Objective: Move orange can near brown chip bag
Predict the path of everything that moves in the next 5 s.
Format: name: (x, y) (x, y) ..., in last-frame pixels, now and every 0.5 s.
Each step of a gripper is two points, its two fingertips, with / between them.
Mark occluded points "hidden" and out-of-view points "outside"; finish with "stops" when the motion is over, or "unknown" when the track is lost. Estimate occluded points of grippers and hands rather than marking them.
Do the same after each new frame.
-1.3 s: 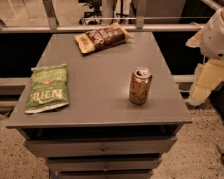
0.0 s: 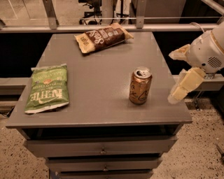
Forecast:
orange can: (140, 86) (140, 86) (140, 86) (140, 85) (138, 80) (136, 76) (133, 66) (130, 52) (128, 37) (125, 36) (121, 35)
robot gripper: (171, 101)/(170, 55) (157, 105)/(156, 60) (144, 104)/(146, 65) (135, 99)/(140, 68) (132, 92)/(138, 67) (129, 84)/(135, 65) (126, 73)/(133, 56) (123, 60)/(130, 43) (121, 45)/(128, 29) (117, 42)/(125, 28) (114, 41)/(121, 28)

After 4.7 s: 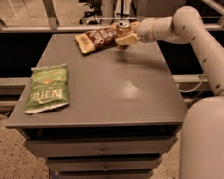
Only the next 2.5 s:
orange can: (123, 35) (119, 37) (115, 39) (113, 40) stops
robot gripper: (116, 41)/(123, 27) (112, 42)/(119, 29) (108, 43)/(115, 31) (109, 45)/(116, 30) (114, 49)/(124, 26) (118, 52)/(130, 24)

